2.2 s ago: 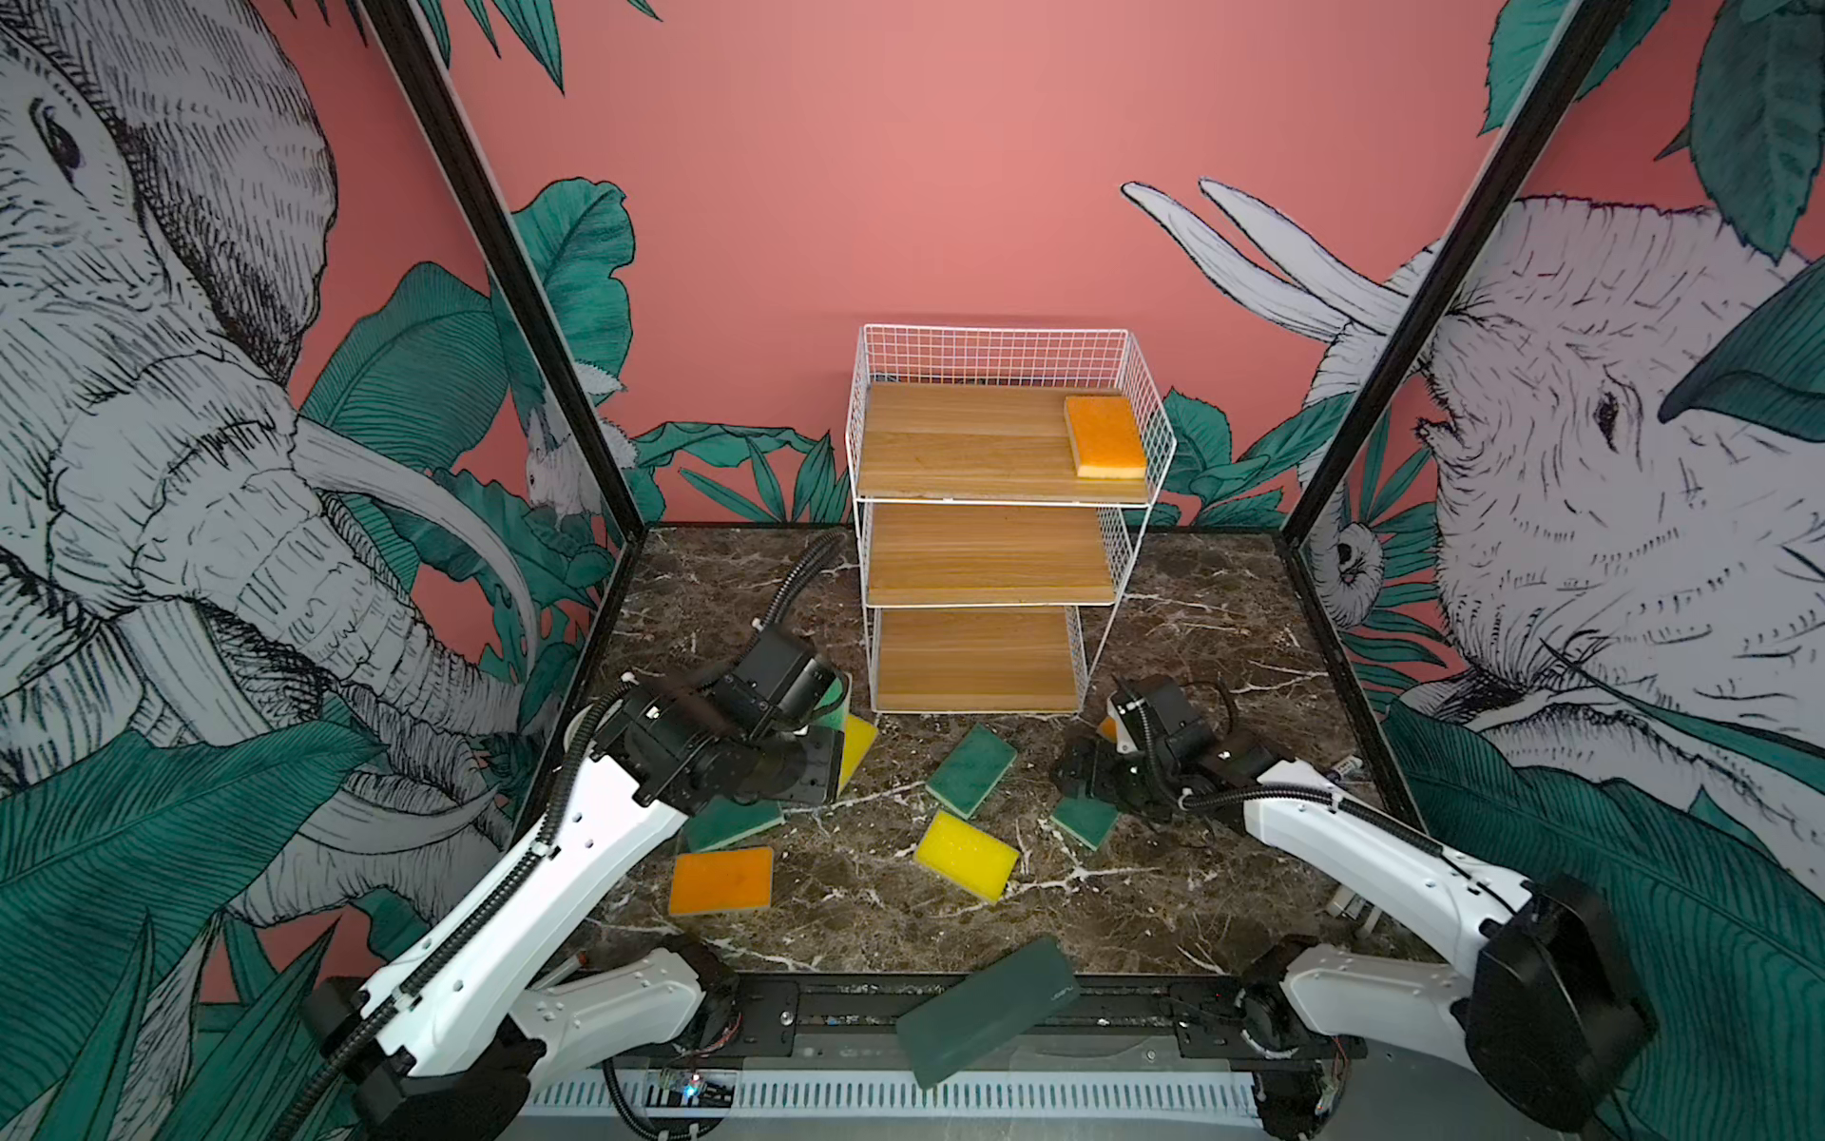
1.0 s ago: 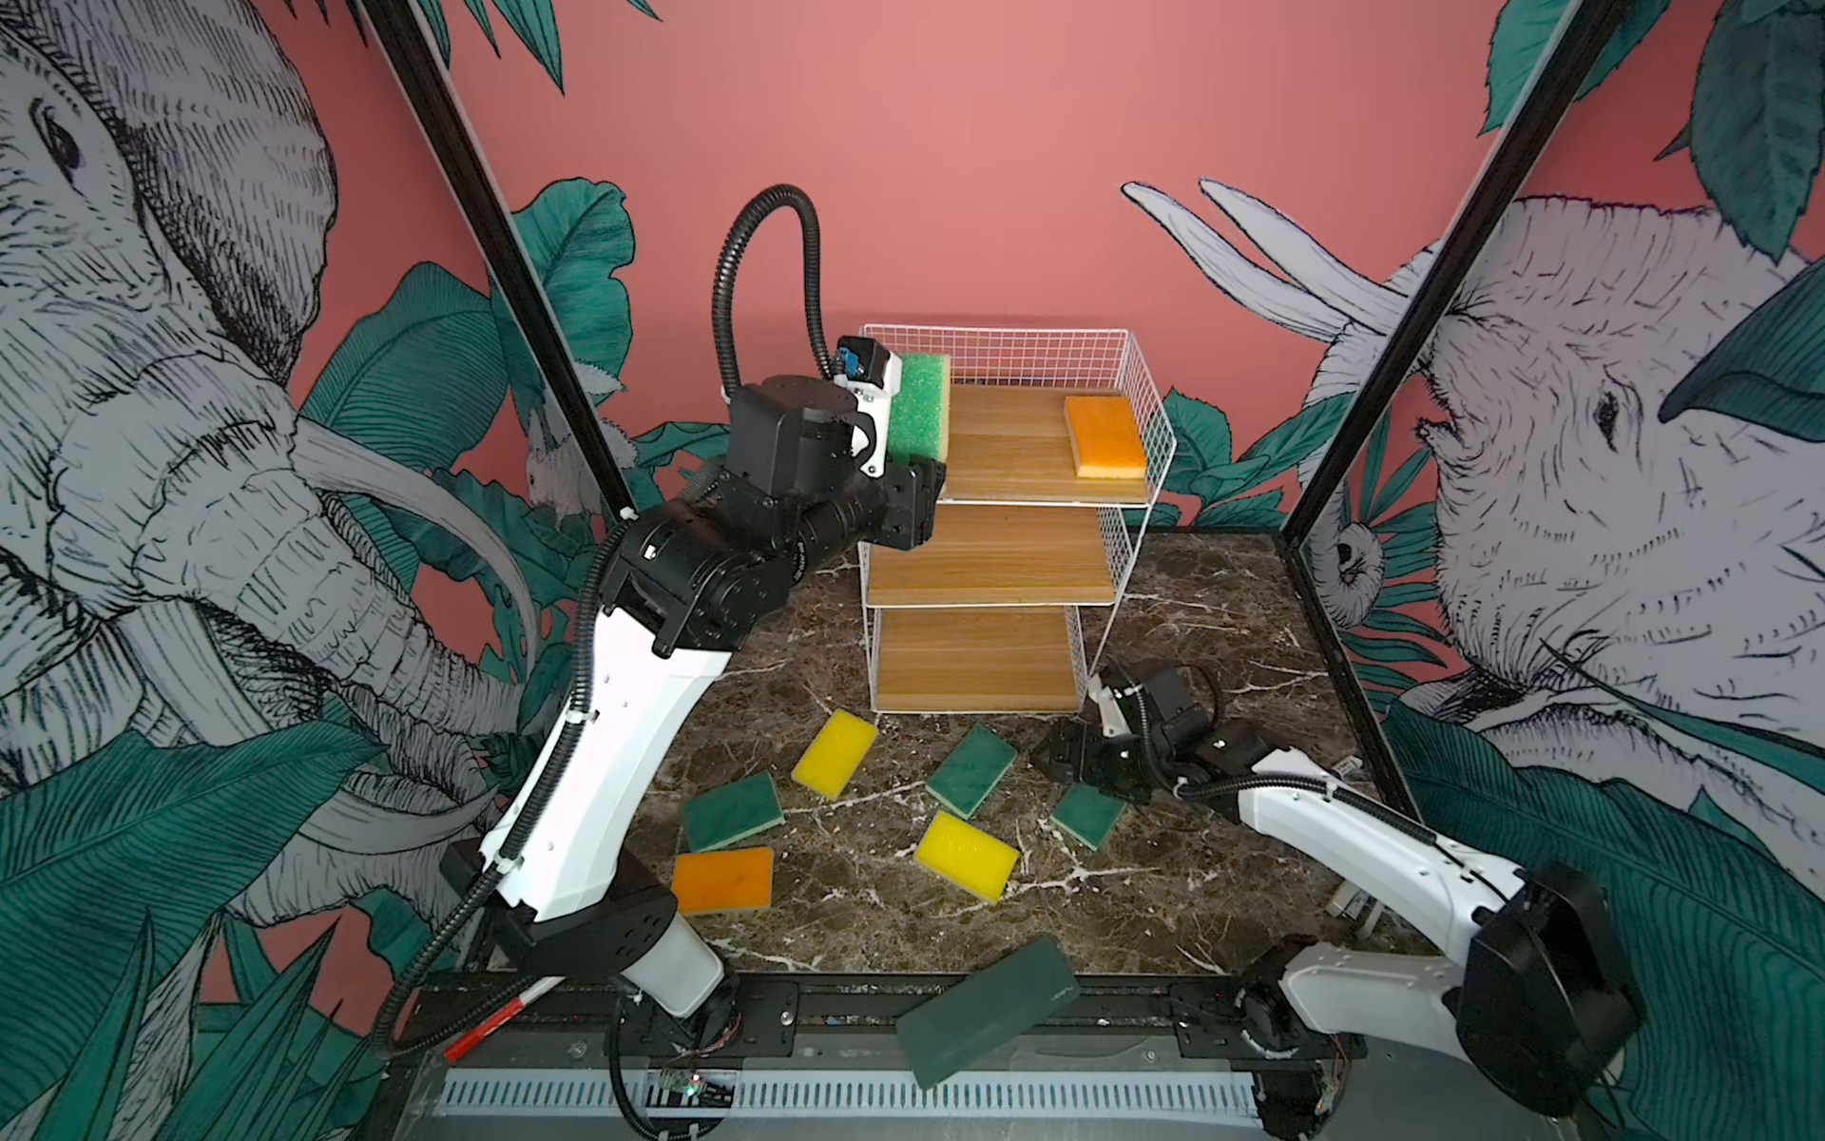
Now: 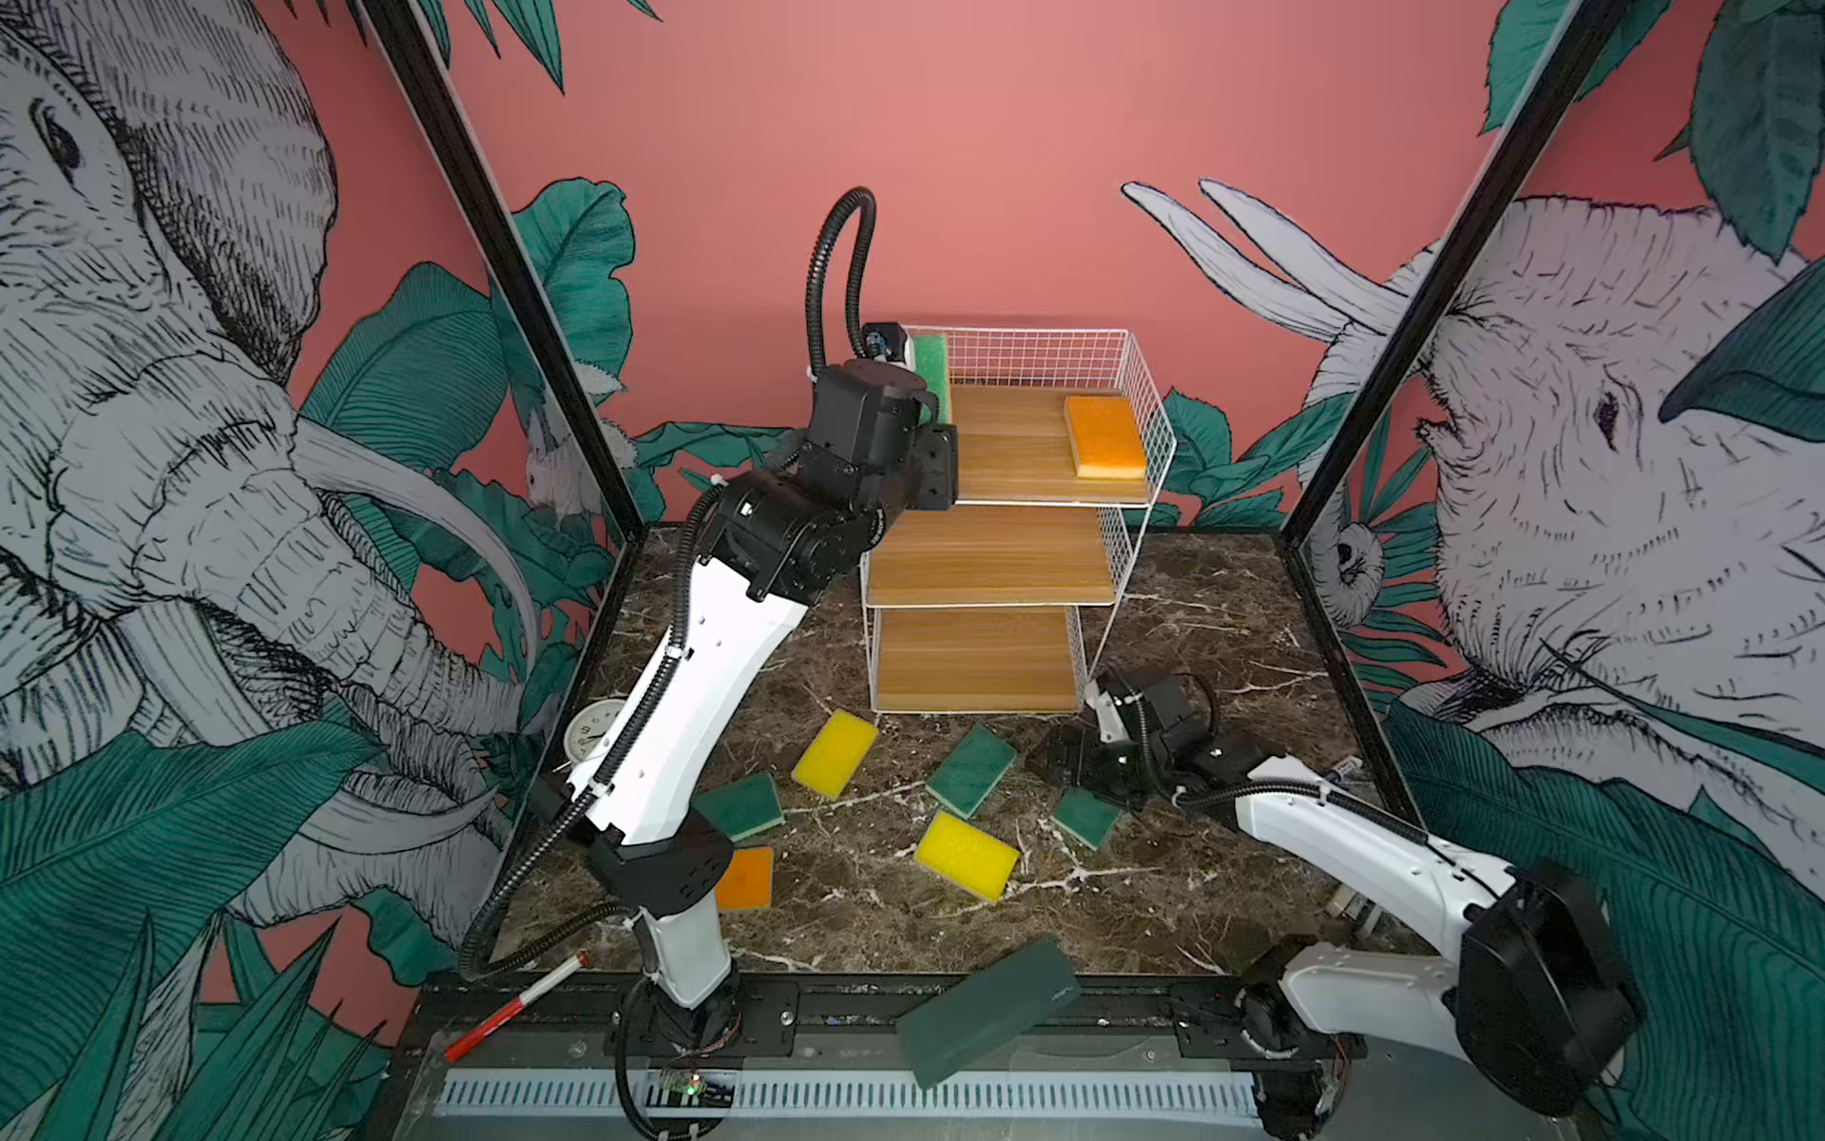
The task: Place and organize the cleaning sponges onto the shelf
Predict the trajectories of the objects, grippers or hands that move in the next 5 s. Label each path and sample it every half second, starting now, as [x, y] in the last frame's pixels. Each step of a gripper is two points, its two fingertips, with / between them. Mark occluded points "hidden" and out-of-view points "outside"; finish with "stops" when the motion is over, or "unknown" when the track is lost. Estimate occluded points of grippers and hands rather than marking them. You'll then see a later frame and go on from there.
green and yellow sponge: [918, 385] [912, 402] hidden hidden hidden hidden [915, 422] hidden hidden hidden hidden
left gripper: [890, 402]/[944, 408] [884, 416]/[941, 419] [884, 423]/[941, 426] [884, 429]/[941, 432] [884, 431]/[941, 434] [884, 431]/[941, 434] [889, 441]/[948, 443] [907, 425]/[964, 428] stops

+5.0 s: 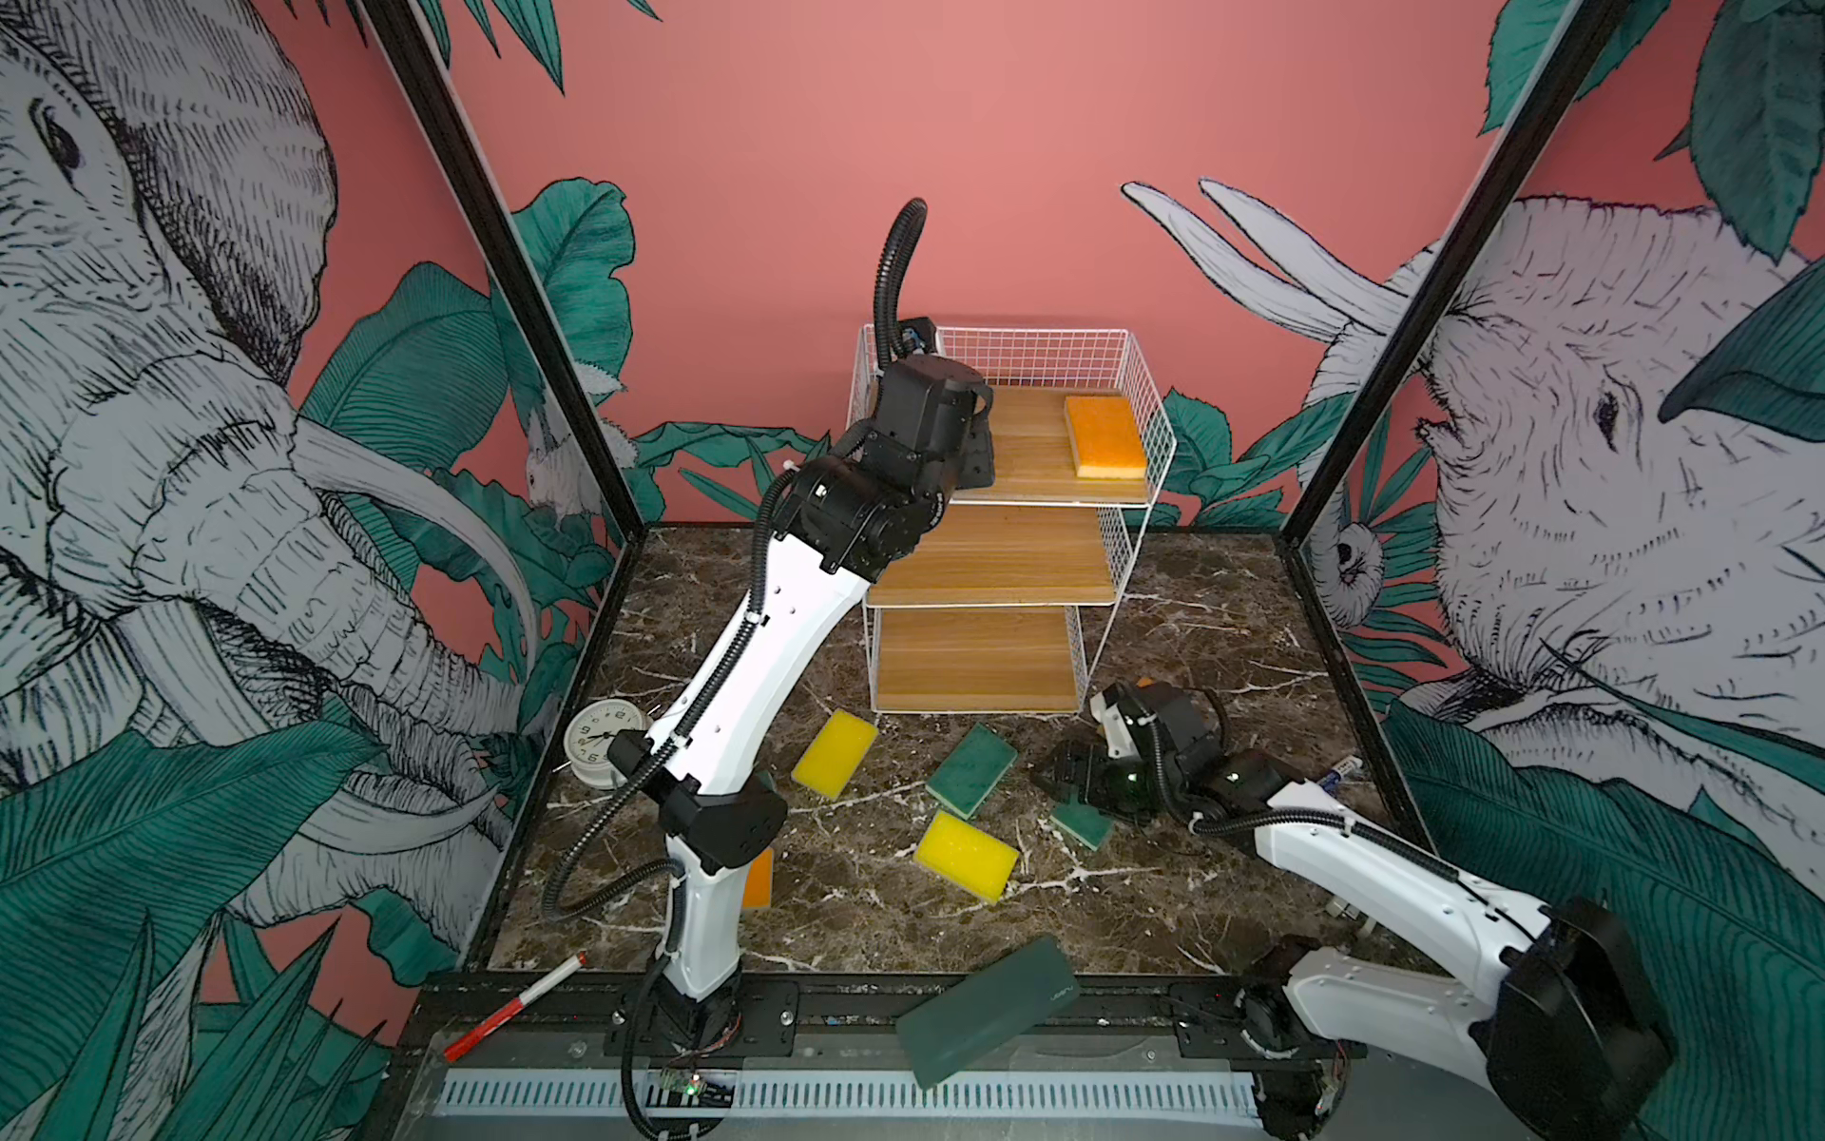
left gripper: [898, 419]/[955, 422] [895, 422]/[952, 425] [895, 425]/[952, 425] [895, 428]/[952, 425] [901, 431]/[955, 425] [921, 431]/[972, 425] [921, 428]/[972, 422] [921, 429]/[972, 423] [925, 430]/[976, 426] [934, 429]/[986, 427] [944, 428]/[995, 428]

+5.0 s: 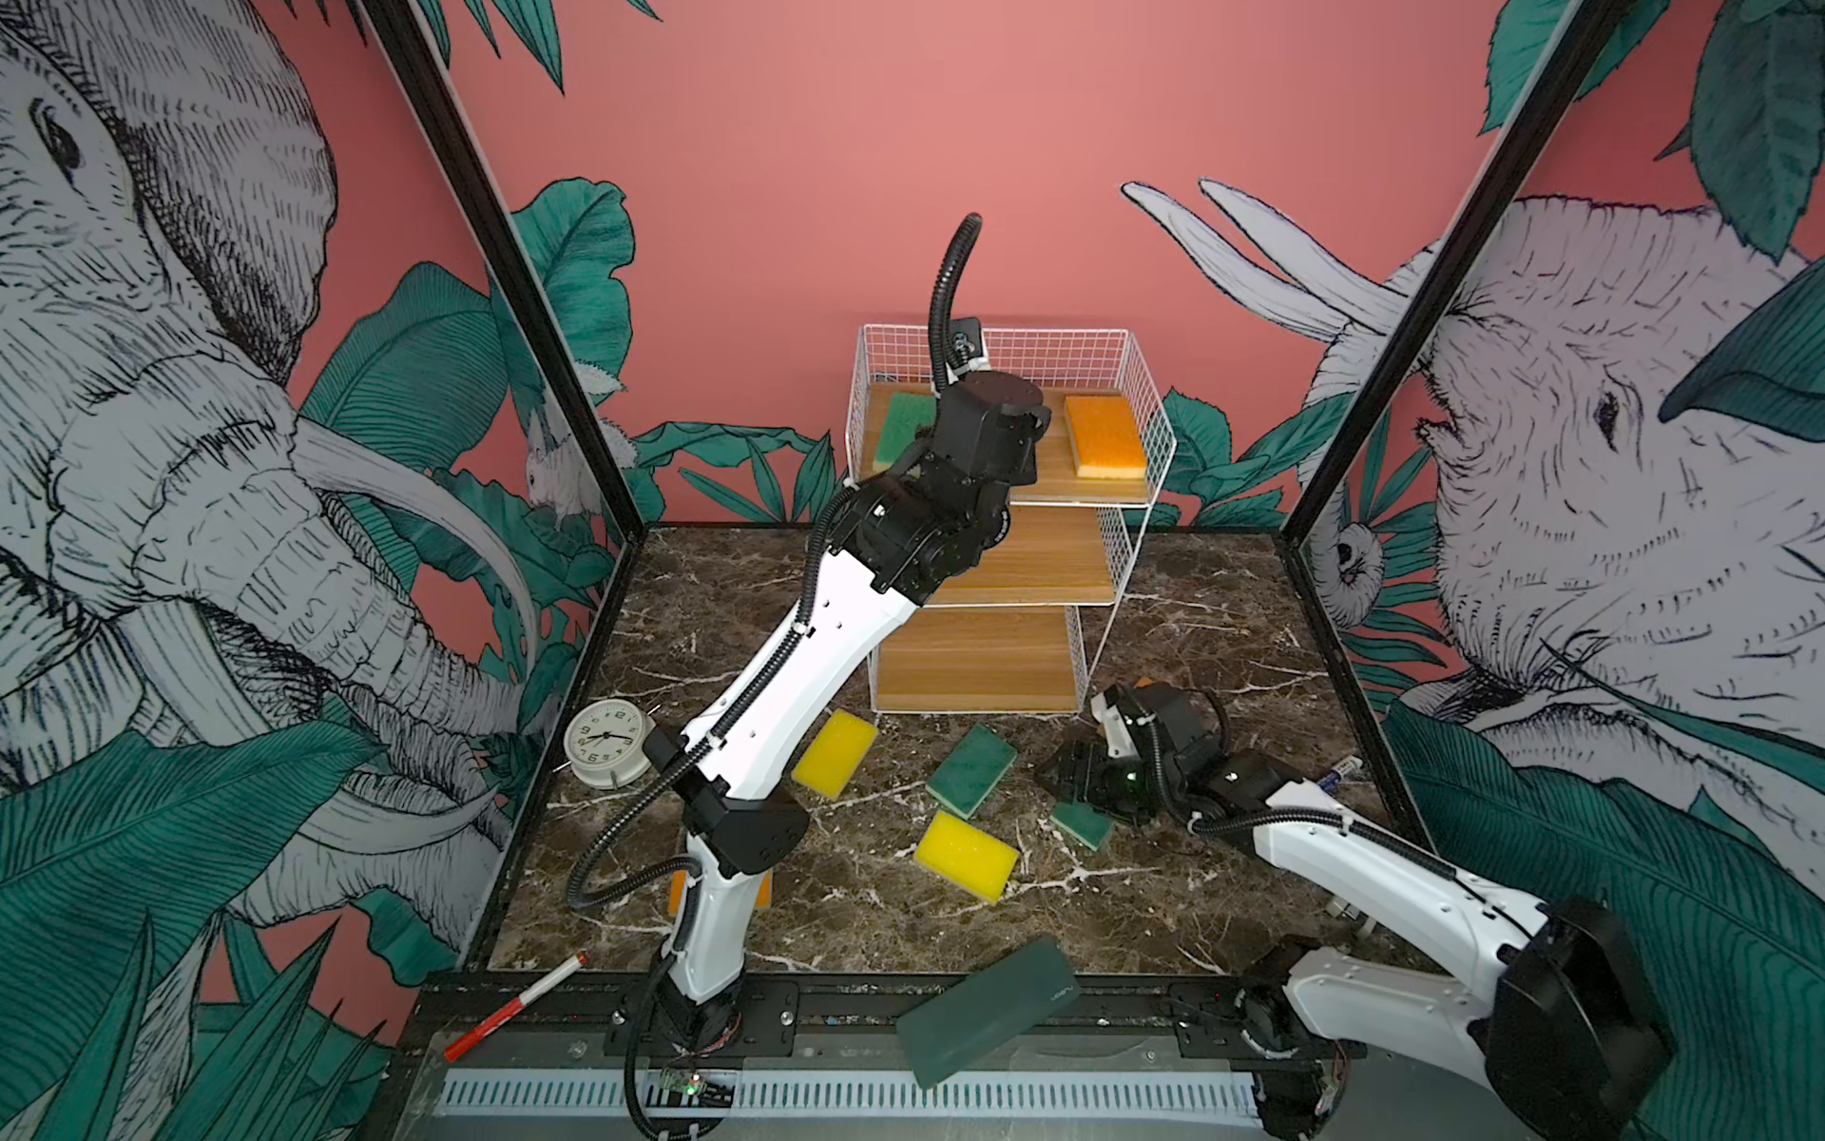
left gripper: [944, 428]/[995, 428] [943, 428]/[994, 428] [938, 431]/[989, 428] [932, 432]/[984, 426] [924, 429]/[978, 423] [923, 432]/[976, 426] [927, 432]/[979, 428] [941, 427]/[994, 428] [892, 480]/[941, 487] [815, 576]/[856, 588] [801, 690]/[829, 704]
right gripper: [1038, 776]/[1055, 750] [1038, 776]/[1055, 750] [1038, 776]/[1055, 750] [1038, 776]/[1055, 750] [1038, 776]/[1055, 750] [1038, 776]/[1055, 750] [1037, 774]/[1054, 748] [1036, 769]/[1053, 744] [1044, 770]/[1060, 744] [1051, 782]/[1066, 756] [1033, 827]/[1047, 801]

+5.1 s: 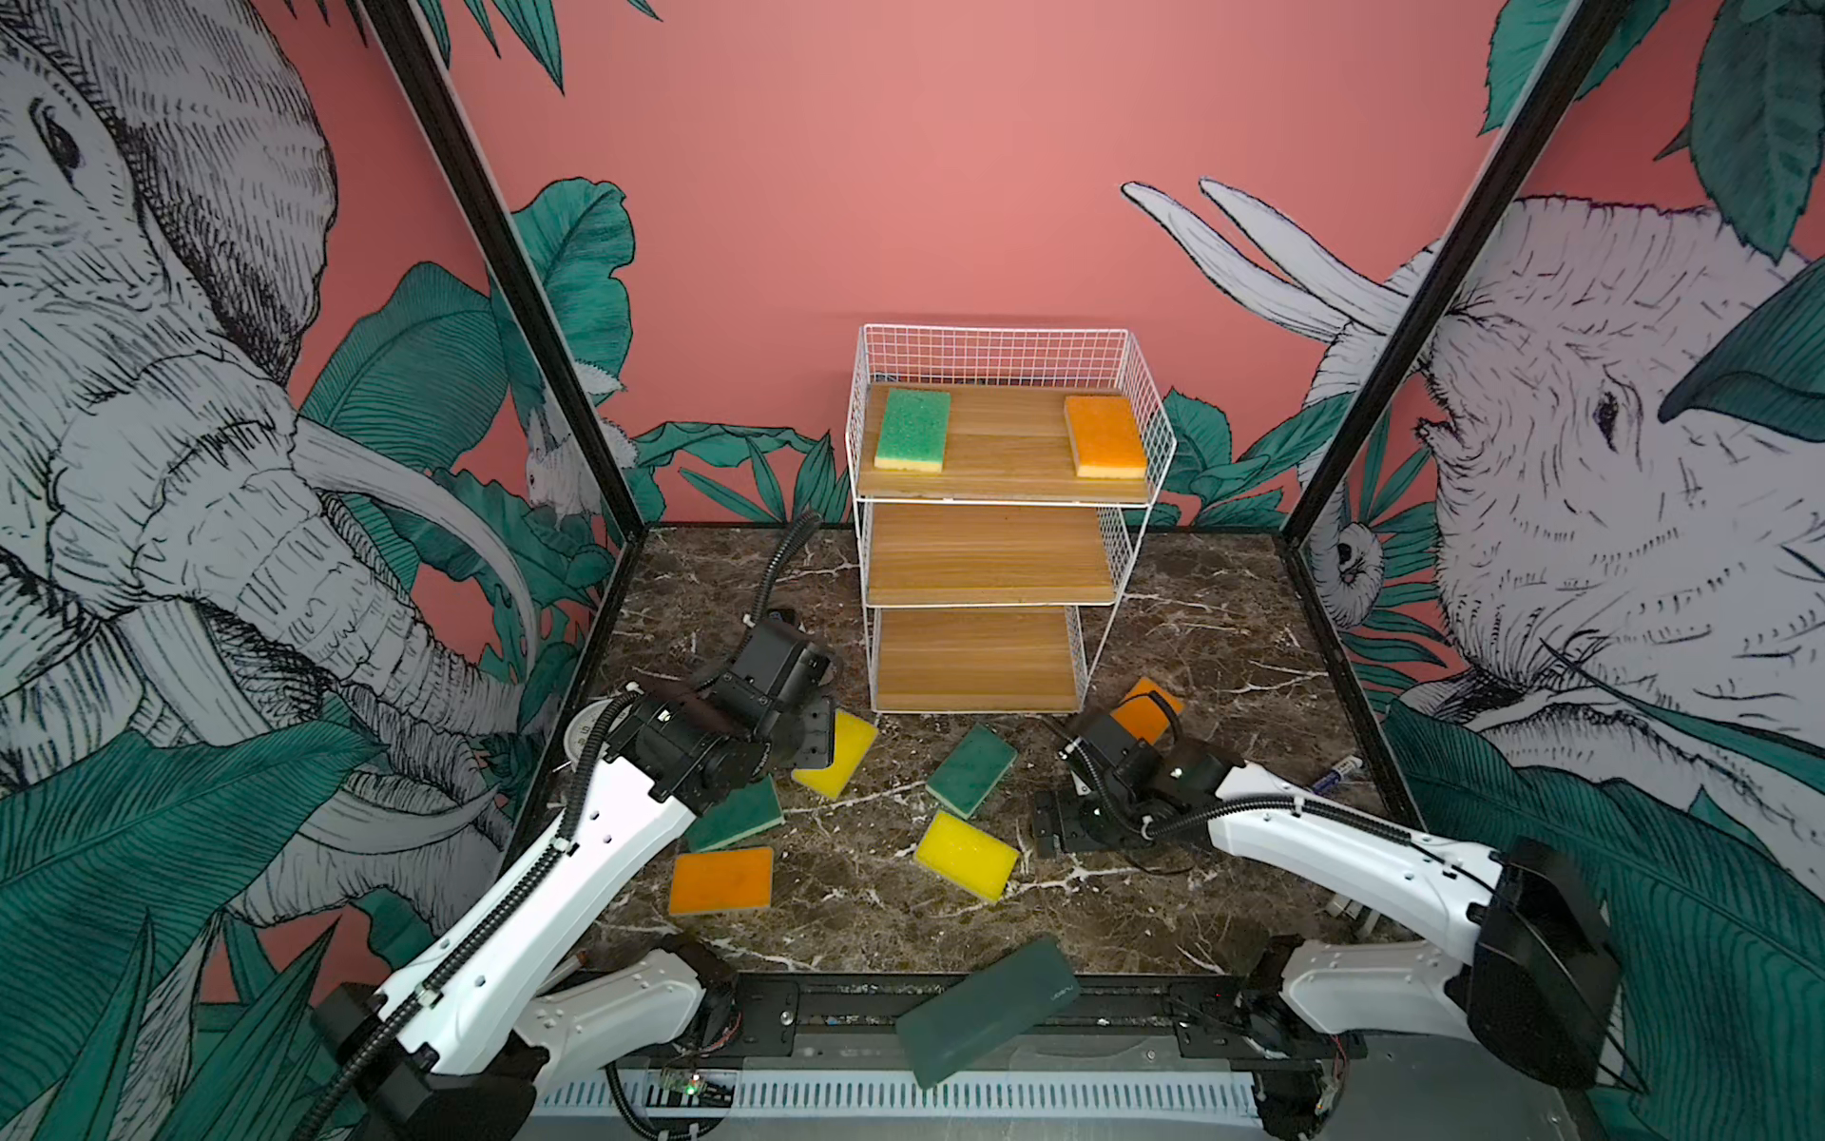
yellow sponge: [967, 856] [967, 856] [967, 856] [967, 856] [967, 856] [967, 856] [967, 836] [967, 816] [981, 754] [1017, 627] [1025, 514]
left gripper: [798, 713]/[824, 727] [790, 723]/[817, 738] [792, 723]/[820, 737] [793, 719]/[821, 733] [794, 710]/[822, 726] [796, 699]/[824, 716] [786, 682]/[816, 700] [776, 666]/[809, 683] [775, 645]/[810, 664] [787, 618]/[823, 640] [784, 586]/[821, 608]
right gripper: [1029, 836]/[1044, 810] [988, 854]/[1008, 827] [966, 873]/[990, 843] [967, 881]/[992, 849] [972, 884]/[998, 850] [972, 884]/[998, 850] [973, 868]/[1001, 835] [975, 851]/[1005, 819] [985, 794]/[1022, 764] [1009, 676]/[1062, 647] [1012, 566]/[1070, 539]

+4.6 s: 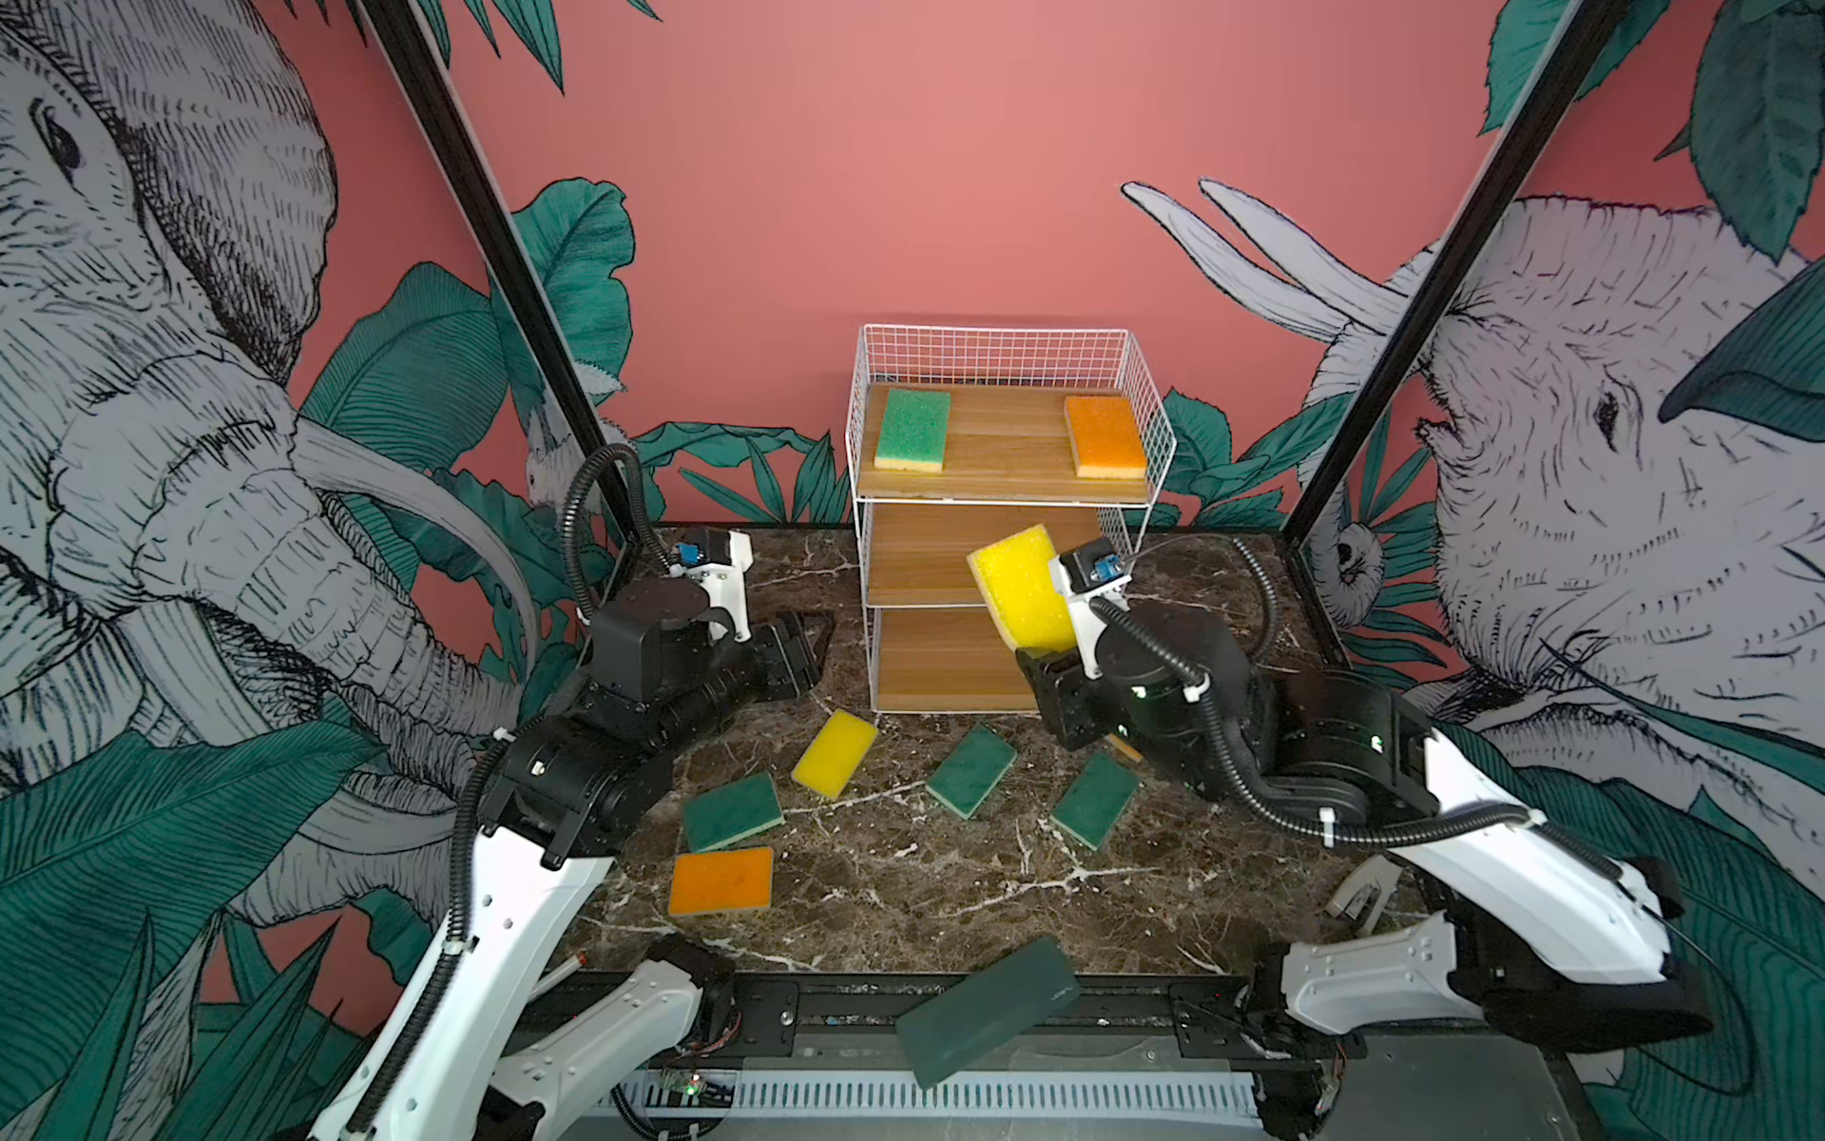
yellow sponge: [1027, 593] [1022, 487] [1018, 411] [1010, 393] [1000, 401] [1003, 402] [996, 410] [999, 409] [1004, 409] [1002, 425] [1001, 431]
left gripper: [790, 610]/[827, 633] [782, 578]/[819, 601] [779, 556]/[816, 579] [784, 561]/[818, 584] stops
right gripper: [1015, 645]/[1072, 616] [1007, 538]/[1066, 513] [998, 456]/[1061, 439] [988, 431]/[1048, 424] [977, 433]/[1034, 430] [975, 434]/[1035, 431] [968, 443]/[1028, 438] stops

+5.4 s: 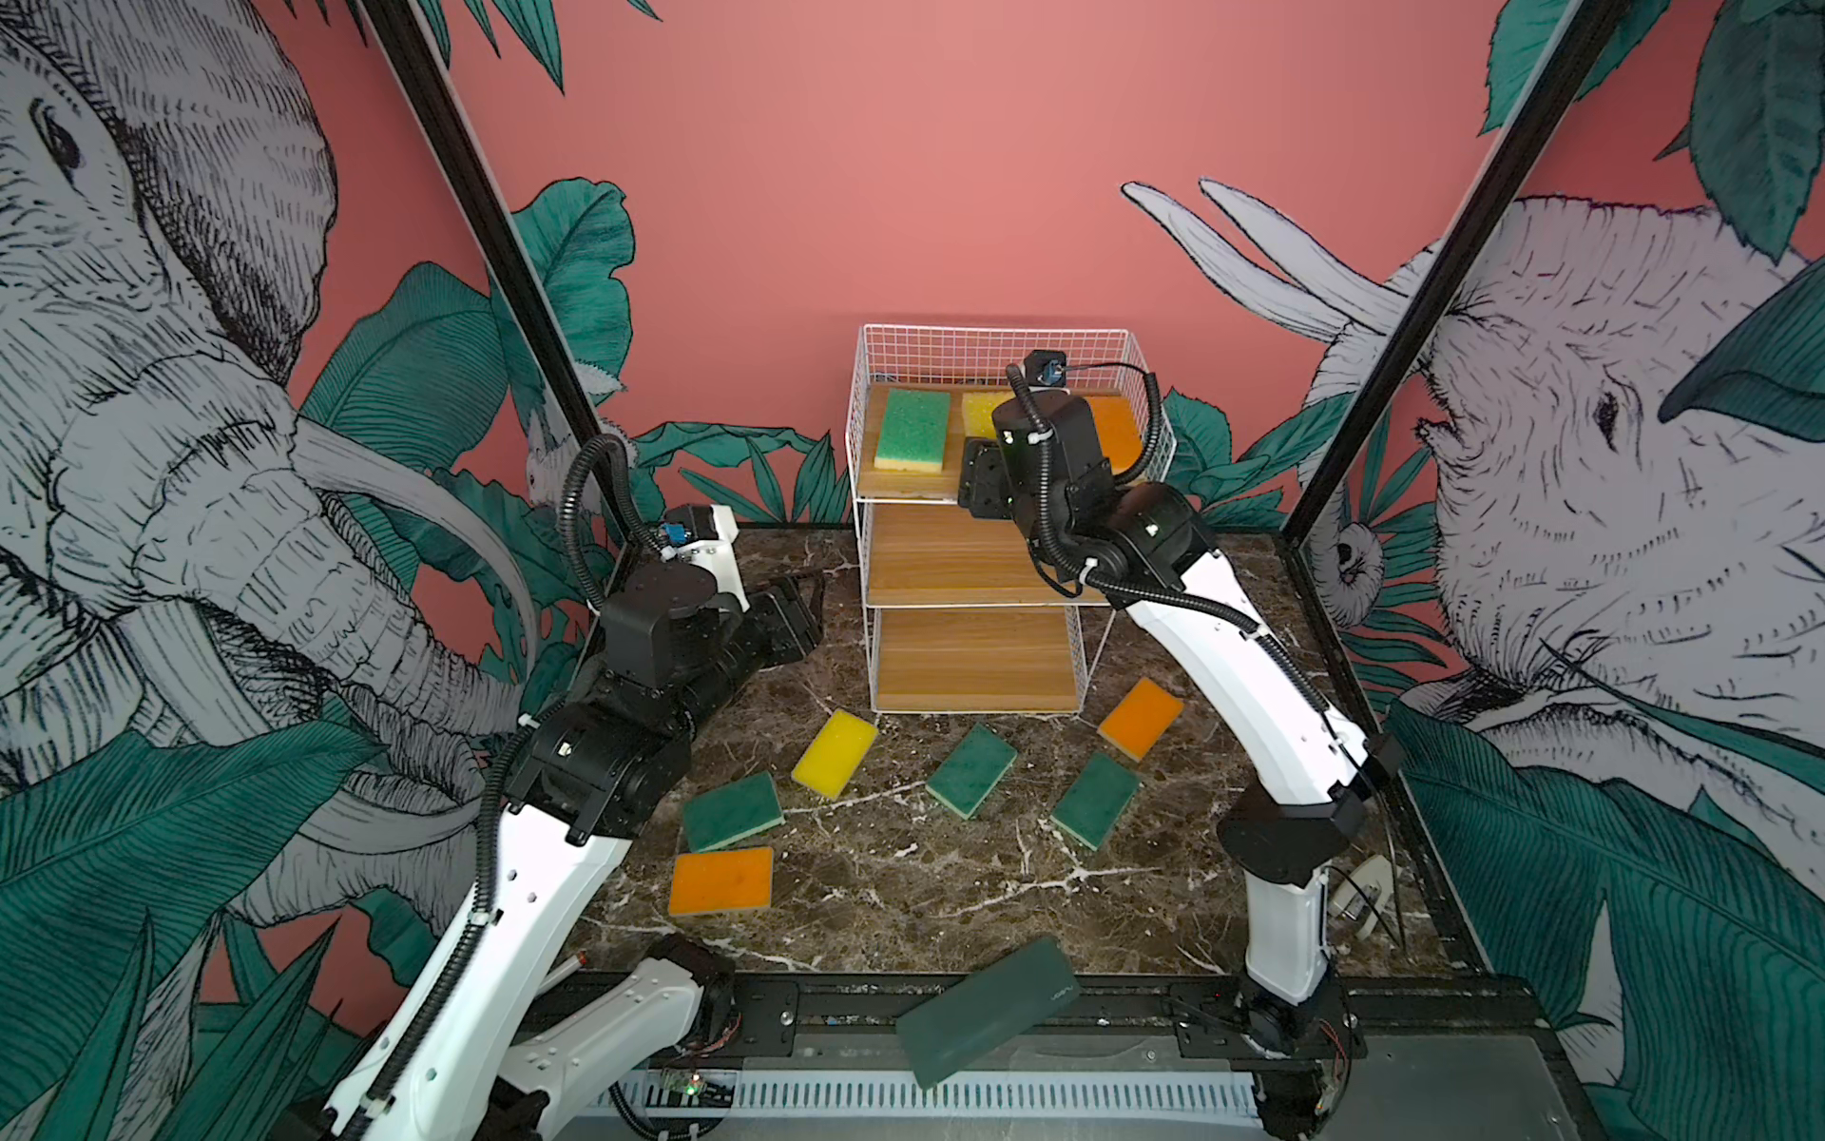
left gripper: [790, 573]/[824, 596] [784, 573]/[818, 596] [784, 584]/[818, 605] [783, 633]/[816, 652] [788, 703]/[817, 720] [810, 735]/[836, 753] [833, 740]/[858, 760] [837, 736]/[862, 756] [832, 734]/[857, 754] [827, 733]/[853, 753] [818, 727]/[847, 745]
right gripper: [961, 442]/[1038, 439] [962, 455]/[1039, 450] [987, 491]/[1060, 484] [1038, 574]/[1102, 565] [1063, 683]/[1117, 670] [1065, 751]/[1114, 735] [1069, 798]/[1118, 780] [1065, 814]/[1119, 800] [1069, 816]/[1121, 804] [1072, 819]/[1123, 807] [1089, 830]/[1135, 816]

